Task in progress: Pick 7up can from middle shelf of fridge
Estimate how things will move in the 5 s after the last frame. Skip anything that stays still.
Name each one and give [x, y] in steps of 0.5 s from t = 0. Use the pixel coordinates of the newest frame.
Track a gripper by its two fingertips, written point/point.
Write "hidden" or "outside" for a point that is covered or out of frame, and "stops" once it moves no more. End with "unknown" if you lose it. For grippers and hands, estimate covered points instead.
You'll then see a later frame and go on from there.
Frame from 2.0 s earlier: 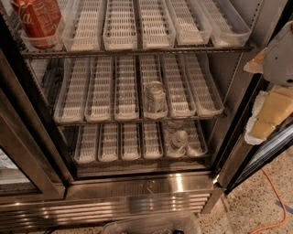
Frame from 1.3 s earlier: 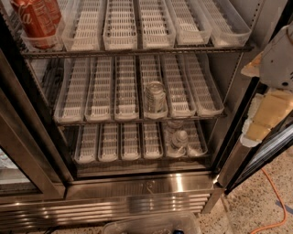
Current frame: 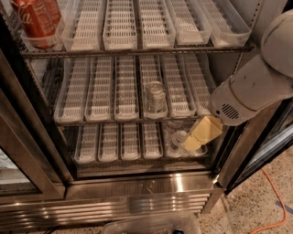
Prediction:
yellow-fingered robot gripper: [183, 149]/[209, 102] [176, 150]/[205, 105] [164, 142]/[198, 104] [154, 133]/[190, 101] [152, 131]/[189, 101] [152, 125]/[189, 98] [152, 118]/[189, 94] [144, 116]/[181, 96] [137, 108]/[177, 93] [136, 110]/[178, 91] [133, 115]/[178, 92]

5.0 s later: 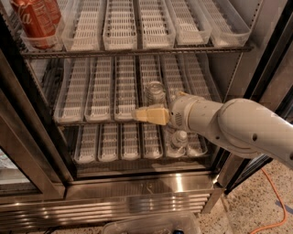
yellow-fingered robot gripper: [133, 115]/[178, 92] [130, 116]/[176, 91] [128, 116]/[175, 93] [126, 117]/[174, 96] [125, 117]/[174, 99] [119, 117]/[170, 98] [116, 117]/[168, 100] [116, 116]/[168, 100] [118, 113]/[170, 98] [119, 110]/[171, 96] [120, 108]/[171, 94]

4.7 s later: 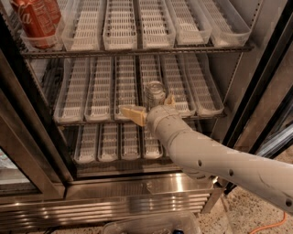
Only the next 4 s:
silver 7up can: [155, 98] [155, 98] [155, 98] [154, 97] [153, 97] [154, 96] [155, 90] [160, 85] [167, 82]
yellow-fingered robot gripper: [120, 109]/[172, 95] [120, 108]/[171, 94] [125, 105]/[170, 94] [133, 101]/[168, 93] [141, 96]/[166, 93] [141, 95]/[167, 92] [141, 90]/[168, 88] [145, 86]/[173, 84] [151, 85]/[180, 81]

